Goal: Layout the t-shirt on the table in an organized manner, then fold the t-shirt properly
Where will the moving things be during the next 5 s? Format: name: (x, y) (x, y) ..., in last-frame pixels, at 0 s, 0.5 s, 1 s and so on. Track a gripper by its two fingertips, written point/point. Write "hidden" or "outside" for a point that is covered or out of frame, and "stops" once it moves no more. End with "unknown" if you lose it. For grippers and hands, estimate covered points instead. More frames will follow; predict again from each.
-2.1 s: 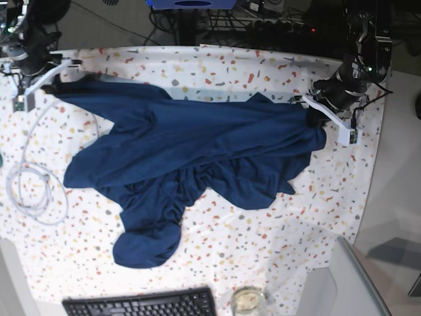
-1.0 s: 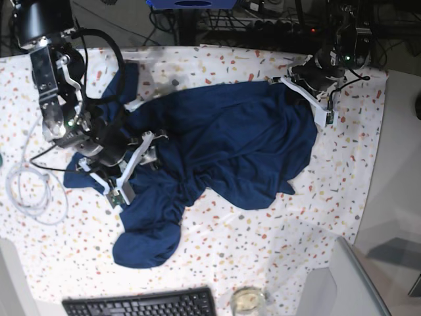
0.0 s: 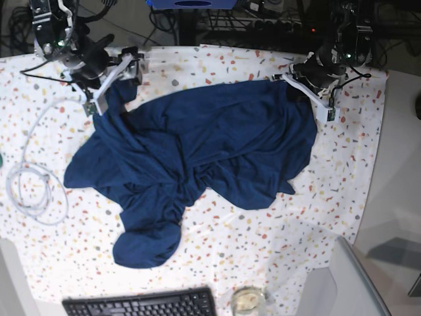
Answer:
dark blue t-shirt: (193, 152) (193, 151) (196, 153) (196, 153) (195, 152) (190, 149) (189, 144) stops
robot's left gripper: (295, 98)/(294, 98) (295, 93)/(293, 93) (293, 94)/(291, 94) (292, 93)/(291, 93) (292, 93)/(291, 93) (291, 92)/(289, 92) (297, 78)/(289, 79) (347, 88)/(313, 96) (313, 75)/(278, 76) (305, 117)/(296, 118) (302, 113)/(284, 116)
robot's right gripper: (135, 88)/(108, 91) (122, 84)/(122, 84) (112, 198)/(111, 198) (120, 237)/(90, 235) (83, 172)/(62, 158) (69, 145)/(68, 145) (60, 125)/(59, 125) (60, 118)/(59, 117) stops

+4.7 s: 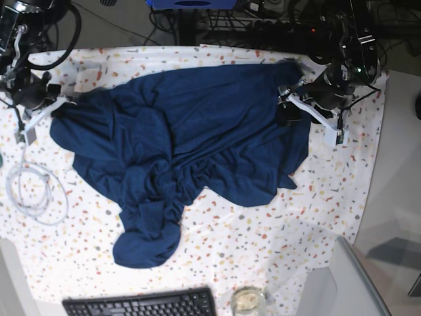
dark blue t-shirt: (189, 142) (190, 142) (186, 147) (181, 152) (179, 153) (177, 154) (176, 155) (177, 157) (177, 159) (170, 164) (174, 156)
robot's left gripper: (314, 119)/(284, 123) (295, 128)/(295, 128) (289, 169)/(288, 169) (283, 184)/(283, 184) (269, 201)/(269, 201) (290, 197)/(260, 207) (287, 119)/(274, 129) (278, 129)/(266, 138) (277, 127)/(276, 128) (288, 159)/(286, 159) (267, 98)/(265, 98)
robot's right gripper: (59, 117)/(59, 117) (59, 117)/(59, 117) (59, 119)/(59, 119) (59, 119)/(59, 119) (57, 120)/(56, 120) (56, 120)/(55, 120) (52, 119)/(52, 119) (52, 119)/(51, 119) (52, 118)/(51, 118) (40, 147)/(39, 147) (46, 117)/(46, 117)

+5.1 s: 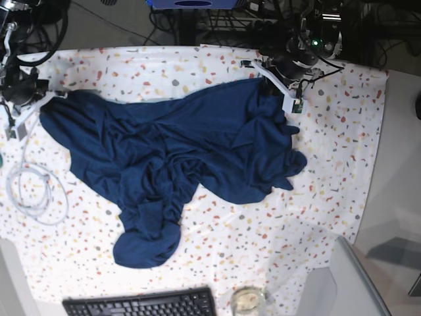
dark blue t-shirt: (175, 154) (177, 145) stops
robot's left gripper: (269, 92)/(268, 92) (288, 76)/(271, 74) (316, 86)/(314, 86) (318, 80)/(317, 80) (312, 79)/(304, 80) (301, 82)/(285, 82) (302, 83)/(291, 83) (305, 84)/(289, 85) (305, 87)/(288, 89) (301, 94)/(301, 94) (316, 97)/(316, 97)

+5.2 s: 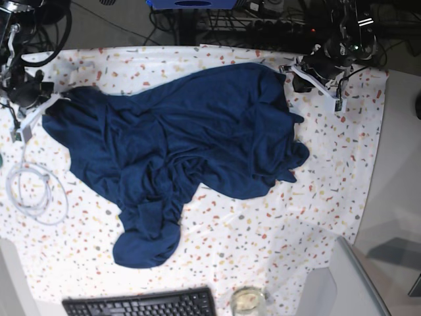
dark blue t-shirt: (177, 145) (177, 145) (177, 145) (182, 146) (183, 152) stops
robot's left gripper: (302, 89)/(299, 89) (281, 94)/(272, 94) (289, 96)/(289, 96) (327, 117)/(327, 117) (357, 159)/(356, 159) (348, 159)/(347, 159) (346, 119)/(326, 127) (346, 146)/(330, 153) (344, 131)/(328, 143) (343, 131)/(329, 145) (334, 136)/(319, 150)
robot's right gripper: (53, 115)/(53, 115) (53, 115)/(53, 115) (53, 115)/(53, 114) (53, 115)/(52, 115) (49, 141)/(49, 141) (49, 150)/(48, 150) (52, 134)/(52, 134) stops

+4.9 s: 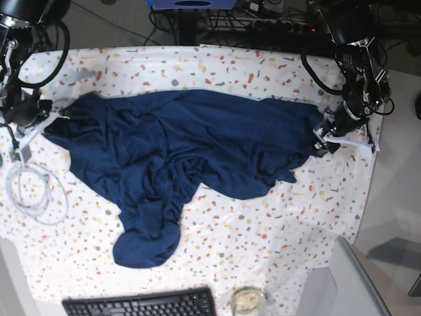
dark blue t-shirt: (182, 154) (182, 154) (184, 153) (167, 210) (145, 280) (156, 229) (167, 179) (168, 172) (169, 165) (169, 160) (168, 158)
robot's left gripper: (337, 136)/(322, 150) (329, 140)/(323, 146) (337, 131)/(336, 132) (340, 222)/(339, 223) outside (347, 249)/(346, 249) (342, 119)/(342, 119) (347, 115)/(346, 115) (344, 87)/(343, 88) stops
robot's right gripper: (52, 133)/(52, 132) (52, 133)/(52, 133) (52, 127)/(52, 127) (36, 189)/(36, 189) outside outside (42, 114)/(42, 114) (31, 120)/(31, 120) (41, 92)/(39, 91) (26, 133)/(8, 122) (40, 136)/(23, 126)

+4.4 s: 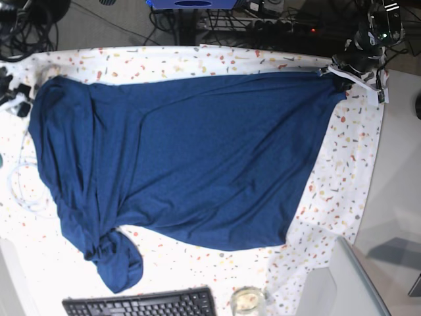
dark blue t-shirt: (169, 160) (168, 158) (167, 156) (165, 154) (165, 151) (166, 147) (165, 147) (165, 147) (174, 145) (175, 144) (172, 144)
robot's left gripper: (343, 88)/(343, 88) (344, 89)/(343, 89) (343, 88)/(342, 88) (342, 88)/(341, 88) (349, 81)/(348, 81) (350, 65)/(343, 69) (375, 101)/(363, 109) (312, 135)/(312, 135) (336, 130)/(336, 130) (342, 134)/(341, 134) (338, 149)/(338, 149)
robot's right gripper: (24, 120)/(9, 112) (40, 137)/(22, 127) (20, 124)/(20, 124) (12, 108)/(11, 108) (8, 113)/(8, 112) (10, 109)/(10, 109) (10, 107)/(9, 107) (9, 108)/(8, 107) (11, 110)/(11, 109) (17, 111)/(16, 110) (10, 124)/(5, 121)

